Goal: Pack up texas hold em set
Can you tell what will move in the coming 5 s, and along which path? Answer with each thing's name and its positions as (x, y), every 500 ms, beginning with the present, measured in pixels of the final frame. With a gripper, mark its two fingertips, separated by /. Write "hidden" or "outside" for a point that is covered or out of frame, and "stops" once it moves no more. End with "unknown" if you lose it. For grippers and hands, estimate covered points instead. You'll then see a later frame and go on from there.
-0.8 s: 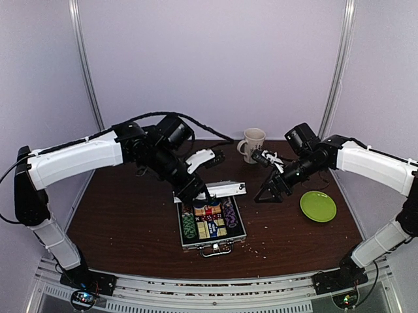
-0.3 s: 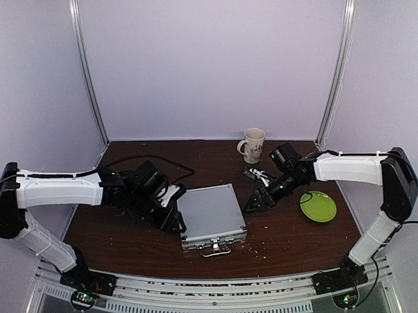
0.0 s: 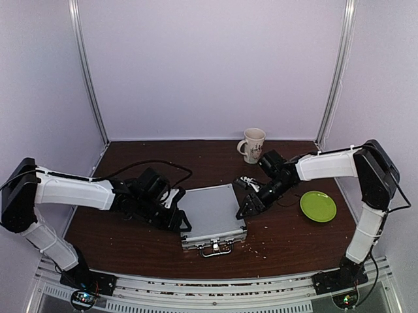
silver poker case: (212, 218) (214, 214) (216, 204) stops
left gripper: (180, 231)/(191, 230) (183, 223)/(192, 222) (184, 207)/(193, 206) (203, 230)/(211, 226) (225, 237)/(230, 232) (228, 237)/(233, 232) (229, 238)/(234, 233) (229, 239)/(235, 233) (232, 235)/(237, 229) (230, 221)/(234, 217) (214, 203)/(217, 200)
right gripper: (236, 217)/(238, 219) (238, 212)/(240, 215) (241, 202)/(244, 205) (245, 216)/(248, 218) (244, 209)/(247, 212) (251, 199)/(253, 202) (256, 193)/(258, 195) (259, 190)/(261, 193) (259, 190)/(261, 192) (259, 191)/(261, 194) (249, 211)/(252, 213)

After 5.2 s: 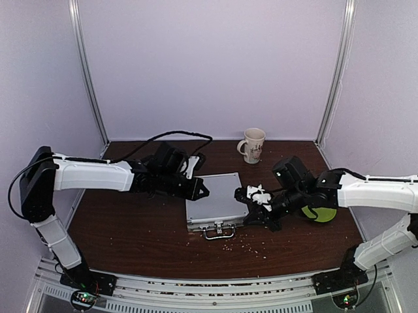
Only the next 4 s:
left gripper: (206, 196)/(209, 193) (208, 204)/(211, 202) (208, 207)/(212, 205) (208, 207)/(212, 205) (208, 207)/(212, 205) (208, 207)/(212, 205) (208, 207)/(211, 205) (207, 207)/(209, 205) (180, 181)/(184, 175)
right gripper: (244, 222)/(248, 224) (228, 229)/(232, 231) (220, 234)/(225, 236) (218, 235)/(223, 238) (219, 235)/(223, 238) (220, 234)/(224, 237) (220, 233)/(224, 236) (224, 233)/(228, 236) (263, 193)/(270, 197)

